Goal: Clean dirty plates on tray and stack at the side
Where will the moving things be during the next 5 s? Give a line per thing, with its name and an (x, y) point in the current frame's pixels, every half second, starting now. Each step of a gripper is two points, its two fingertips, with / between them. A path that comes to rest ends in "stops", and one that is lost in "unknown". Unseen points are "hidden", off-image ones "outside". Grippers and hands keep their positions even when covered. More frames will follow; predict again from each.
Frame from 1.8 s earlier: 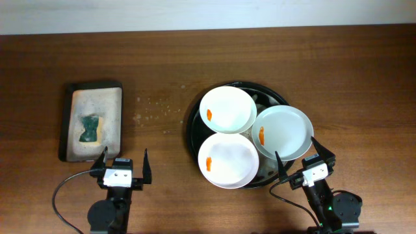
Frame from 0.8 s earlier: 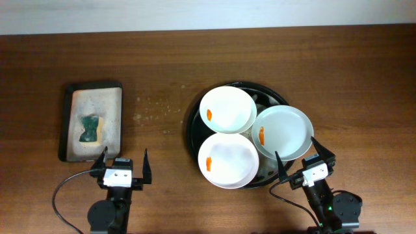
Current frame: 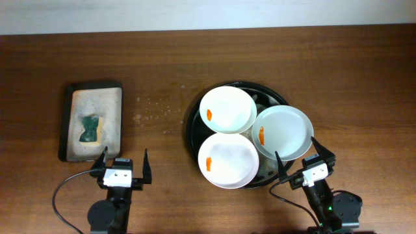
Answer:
green and yellow sponge: (91, 129) (91, 129) hidden hidden (91, 129) (91, 131) (92, 134) (92, 122) (199, 82) (218, 96) (222, 99)
robot's left gripper: (109, 148)/(145, 150) (106, 144)/(144, 146) (110, 108)/(148, 115) (102, 113)/(138, 112) (71, 116)/(102, 110) (82, 128)/(97, 125) (94, 130)/(94, 130) (94, 115)/(94, 115) (198, 79)/(198, 79) (222, 95)/(222, 95) (222, 95)/(222, 95)
robot's right gripper: (278, 153)/(310, 139) (273, 156)/(304, 140) (277, 106)/(307, 101) (265, 107)/(288, 105) (255, 117)/(284, 113) (255, 117)/(284, 113) (255, 117)/(284, 114) (255, 117)/(284, 114) (249, 99)/(264, 99) (251, 104)/(254, 104) (250, 102)/(255, 102)

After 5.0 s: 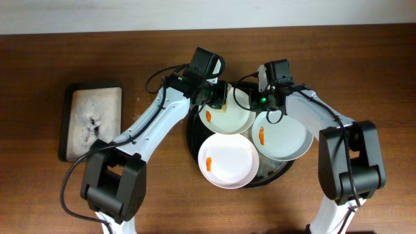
green and yellow sponge: (222, 99) (222, 99) (222, 98) (219, 99) (217, 101) (212, 100) (207, 97) (215, 97) (225, 96) (228, 97) (233, 104)
cream white plate: (227, 111) (226, 111) (234, 98) (234, 98) (233, 98) (238, 97) (248, 97) (250, 99) (249, 101) stops
pinkish white plate: (228, 161) (231, 161) (222, 150) stops
round black tray: (242, 135) (242, 134) (239, 127) stops
robot's left gripper: (222, 95)/(222, 95) (222, 95)/(222, 95) (222, 92)/(222, 92) (230, 95)/(230, 95) (221, 100)/(221, 100) (211, 86)/(211, 86) (208, 89)/(208, 89) (207, 91)/(207, 91) (233, 94)/(233, 94) (220, 86)/(220, 86) (239, 99)/(239, 99)
robot's right gripper: (250, 102)/(255, 102) (251, 104)/(251, 104) (260, 91)/(261, 91) (261, 89)/(261, 89) (262, 90)/(262, 90) (262, 91)/(262, 91) (284, 79)/(284, 79) (274, 78)/(274, 78) (273, 83)/(273, 83) (275, 89)/(275, 89) (273, 94)/(273, 94)

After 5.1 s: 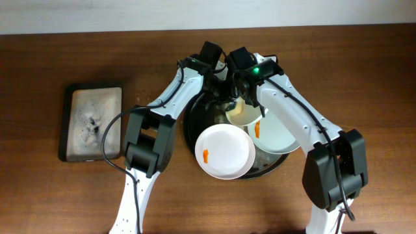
green and yellow sponge: (234, 107) (223, 104) (207, 104) (207, 104) (208, 104) (208, 104) (211, 106) (200, 105) (111, 112) (99, 128) (104, 135)
cream white plate: (247, 101) (248, 101) (254, 96) (278, 90) (302, 84) (335, 93) (349, 100) stops
robot's left gripper: (238, 101)/(238, 101) (226, 98)/(226, 98) (208, 100)/(208, 100) (208, 100)/(208, 100) (208, 100)/(208, 100) (211, 99)/(211, 99) (213, 101)/(213, 101) (211, 99)/(212, 99) (91, 91)/(91, 91) (98, 127)/(103, 125) (105, 123)/(105, 123)
robot's right gripper: (273, 94)/(273, 94) (274, 94)/(274, 94) (279, 78)/(279, 78) (273, 71)/(273, 71) (295, 75)/(295, 75) (399, 105)/(399, 105) (366, 100)/(378, 112) (272, 112)/(287, 115) (262, 142)/(275, 143) (258, 133)/(271, 133) (258, 133)/(271, 133)

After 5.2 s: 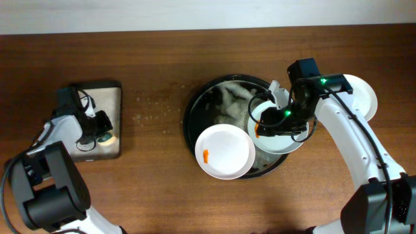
green and yellow sponge: (105, 136) (92, 125) (135, 108) (177, 91) (205, 83) (221, 82) (228, 89) (238, 101) (233, 110) (234, 113) (235, 115)
pale blue plate: (278, 127) (278, 127) (277, 124) (276, 121) (270, 117) (261, 113) (258, 112) (253, 109) (244, 111) (244, 113) (245, 114)
pinkish white plate: (225, 151) (225, 151) (225, 151) (225, 151) (224, 151) (223, 151) (223, 152) (221, 152) (222, 160) stops
robot's left gripper: (106, 130)/(106, 130) (91, 121)/(91, 121) (115, 102)/(115, 102) (184, 80)/(184, 80) (199, 83)/(199, 83) (219, 77)/(219, 77) (225, 84)/(225, 84) (242, 101)/(242, 101) (241, 104)/(241, 104) (221, 88)/(221, 88) (240, 111)/(240, 111)
robot's right gripper: (258, 133)/(271, 133) (258, 133)/(271, 133) (287, 123)/(304, 129) (305, 136)/(309, 138) (288, 120)/(288, 120) (283, 116)/(291, 118) (280, 118)/(281, 118) (279, 114)/(279, 114) (269, 116)/(270, 116) (271, 112)/(271, 112) (273, 111)/(273, 111)

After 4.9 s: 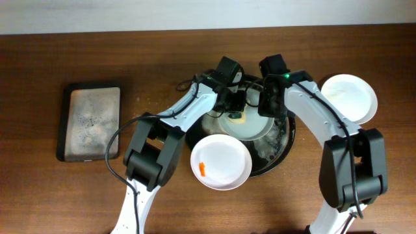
green and yellow sponge: (237, 114) (227, 115) (225, 115) (223, 116) (221, 117) (219, 117) (224, 117) (214, 116) (199, 99) (209, 99) (211, 99)
pale blue plate: (246, 114) (244, 116) (243, 116) (242, 116) (241, 116) (238, 116) (237, 116) (237, 116) (254, 116) (269, 114) (278, 110)
pinkish white plate: (221, 162) (220, 164) (220, 165) (220, 165) (219, 166) (214, 165) (213, 164) (212, 164) (218, 161) stops
robot's left gripper: (242, 109)/(242, 109) (230, 109)/(230, 109) (229, 109)/(229, 109) (229, 109)/(229, 109) (229, 112)/(229, 112) (215, 104)/(215, 104) (228, 113)/(228, 113) (214, 110)/(214, 110) (203, 94)/(203, 94) (217, 95)/(217, 95) (217, 95)/(217, 95)
robot's right gripper: (273, 112)/(273, 112) (271, 110)/(277, 111) (271, 119)/(277, 120) (266, 121)/(270, 122) (267, 121)/(267, 121) (263, 123)/(263, 123) (263, 123)/(263, 123) (263, 123)/(263, 123) (282, 118)/(282, 118) (299, 103)/(299, 103) (297, 96)/(297, 96)

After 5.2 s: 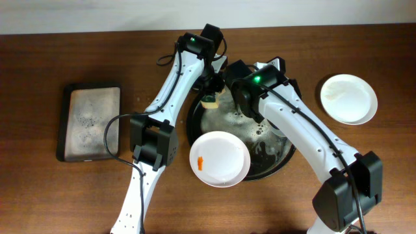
green and yellow sponge: (211, 99) (211, 99) (211, 99) (211, 99) (211, 99) (211, 100) (211, 100) (211, 100) (211, 99) (155, 99) (72, 104)
pale blue plate: (281, 109) (285, 106) (284, 106) (283, 107) (279, 110) (276, 112) (287, 107) (342, 87) (348, 97) stops
robot's left gripper: (217, 95)/(217, 95) (217, 95)/(217, 95) (217, 95)/(217, 95) (217, 95)/(217, 95) (217, 95)/(217, 95) (217, 95)/(217, 95) (217, 96)/(217, 96) (217, 96)/(217, 96) (219, 96)/(219, 96) (167, 66)/(167, 66) (78, 111)/(78, 111)
robot's right gripper: (299, 96)/(299, 96) (303, 95)/(303, 95) (303, 95)/(303, 95) (300, 97)/(300, 97) (298, 99)/(298, 99) (296, 102)/(296, 102) (303, 107)/(303, 107) (391, 106)/(392, 106) (369, 102)/(376, 110) (329, 83)/(344, 90) (269, 127)/(285, 128)

